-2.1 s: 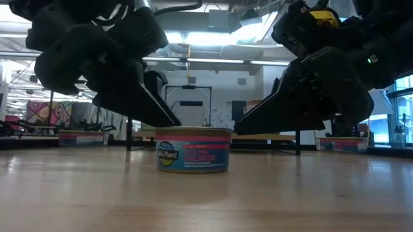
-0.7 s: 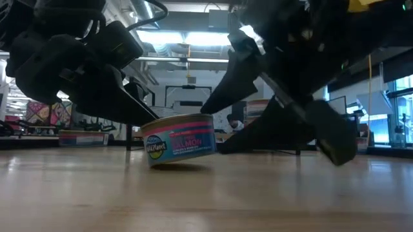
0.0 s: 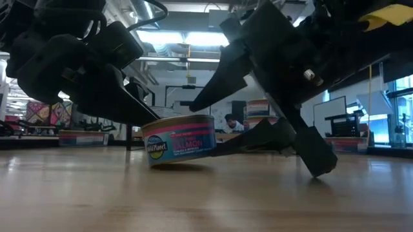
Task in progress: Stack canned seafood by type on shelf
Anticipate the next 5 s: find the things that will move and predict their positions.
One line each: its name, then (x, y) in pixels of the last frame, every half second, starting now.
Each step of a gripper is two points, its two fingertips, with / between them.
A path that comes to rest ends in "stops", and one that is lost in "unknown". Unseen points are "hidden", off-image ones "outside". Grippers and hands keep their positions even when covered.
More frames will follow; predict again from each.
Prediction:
blue and pink salmon can: (179, 140) (179, 140) (180, 135) (180, 131) (188, 118) (192, 96) (206, 98) (221, 109) (228, 118) stops
robot's left gripper: (159, 136)/(150, 134) (159, 135)/(151, 133) (159, 135)/(151, 133) (161, 131)/(153, 128) (139, 113)/(133, 110) (126, 123)/(122, 123) stops
robot's right gripper: (212, 157)/(195, 117) (211, 170)/(192, 131) (199, 160)/(184, 124) (197, 153)/(187, 127) (200, 133)/(195, 112) (200, 102)/(198, 87) (209, 103)/(211, 94) (223, 113)/(228, 105) (225, 119)/(231, 113) (230, 124)/(235, 117) (228, 128)/(235, 118)

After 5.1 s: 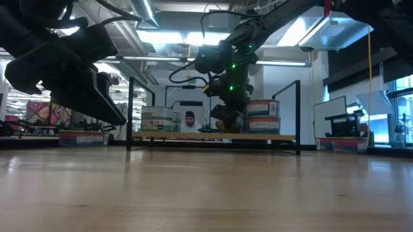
robot's left gripper: (125, 122)/(120, 121) (124, 122)/(120, 121) (124, 122)/(120, 121) (124, 121)/(120, 121) (126, 119)/(122, 118) (126, 119)/(122, 118) (126, 119)/(122, 118) (126, 119)/(122, 118) (127, 119)/(122, 118) (131, 115)/(127, 112) (131, 115)/(127, 112)
robot's right gripper: (228, 128)/(236, 118) (224, 124)/(231, 115) (227, 126)/(233, 117) (226, 111)/(229, 100) (238, 123)/(240, 110) (247, 124)/(247, 111) (240, 109)/(240, 97) (295, 68)/(289, 61) outside outside outside

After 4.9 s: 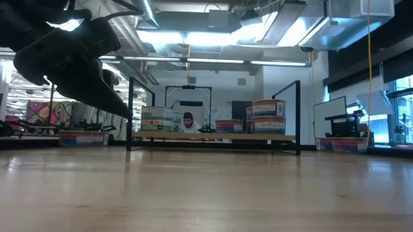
blue and pink salmon can: hidden hidden hidden (261, 150) (225, 149) (228, 150) (230, 150) (225, 148) (218, 145) stops
robot's left gripper: (131, 115)/(127, 112) (131, 115)/(127, 112) (131, 115)/(127, 112) (138, 106)/(135, 101) (164, 95)/(163, 87) (208, 89)/(208, 80) (218, 118)/(221, 114) (209, 129)/(208, 129) (196, 135)/(195, 134) stops
robot's right gripper: outside outside (352, 151)/(349, 148) (264, 150)/(269, 149) (218, 134)/(225, 135) (277, 92)/(271, 94) (288, 105)/(282, 105) (284, 100)/(277, 99) (268, 114)/(256, 101) (256, 151)/(233, 109) (249, 161)/(224, 121)

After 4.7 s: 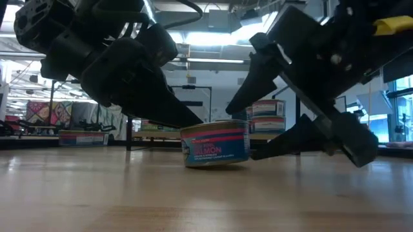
blue and pink salmon can: (216, 144) (216, 144) (213, 141) (207, 136) (206, 119) (211, 101) (218, 101) (225, 101) (228, 107) (229, 109) (230, 110)
robot's left gripper: (195, 137)/(194, 136) (195, 137)/(193, 136) (195, 137)/(193, 136) (195, 131)/(194, 128) (160, 122)/(157, 123) (143, 124)/(140, 129) (131, 112)/(126, 116) (127, 90)/(125, 89) stops
robot's right gripper: (251, 154)/(228, 112) (246, 167)/(221, 127) (235, 171)/(211, 128) (225, 157)/(216, 132) (210, 130)/(207, 112) (214, 98)/(212, 85) (223, 87)/(225, 80) (226, 97)/(230, 92) (224, 104)/(227, 98) (228, 111)/(230, 104) (226, 117)/(228, 107)

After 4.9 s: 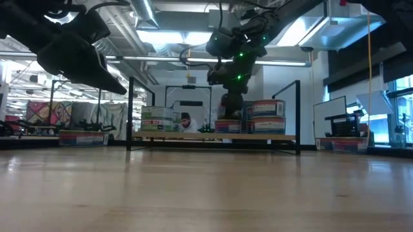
robot's left gripper: (126, 92)/(124, 91) (126, 92)/(124, 91) (126, 91)/(124, 91) (125, 93)/(124, 92) (117, 94)/(120, 95) (87, 113)/(94, 119) (84, 112)/(90, 120) (86, 114)/(91, 122) (73, 112)/(79, 121) (77, 112)/(84, 121) (77, 118)/(83, 126)
robot's right gripper: (227, 115)/(229, 105) (231, 119)/(232, 110) (229, 114)/(230, 105) (224, 100)/(225, 93) (233, 143)/(228, 132) (236, 164)/(236, 153) (233, 164)/(234, 153) (233, 164)/(234, 153) (233, 164)/(234, 153) (230, 162)/(231, 153) (230, 162)/(231, 153)

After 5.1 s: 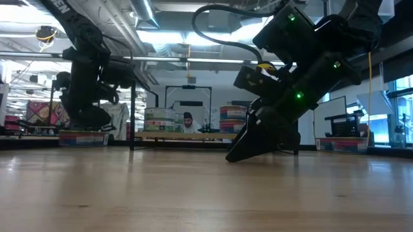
blue and pink salmon can: (78, 139) (79, 139) (81, 139) (85, 139) (109, 141) (143, 144) (165, 146) (166, 146) (163, 145) stops
robot's left gripper: (75, 120)/(82, 128) (75, 126)/(81, 134) (75, 127)/(82, 134) (80, 130)/(87, 136) (98, 129)/(103, 133) (129, 133)/(131, 133) (166, 126)/(165, 123) (159, 116)/(154, 114) (148, 131)/(143, 131) (143, 134)/(138, 134) (142, 135)/(137, 134)
robot's right gripper: (229, 162)/(230, 152) (228, 161)/(230, 152) (228, 160)/(229, 151) (228, 160)/(229, 151) (228, 161)/(229, 154) (235, 166)/(234, 160) (229, 161)/(229, 156) (204, 134)/(207, 132) (194, 119)/(195, 116) (190, 118)/(184, 102) (190, 142)/(178, 120)

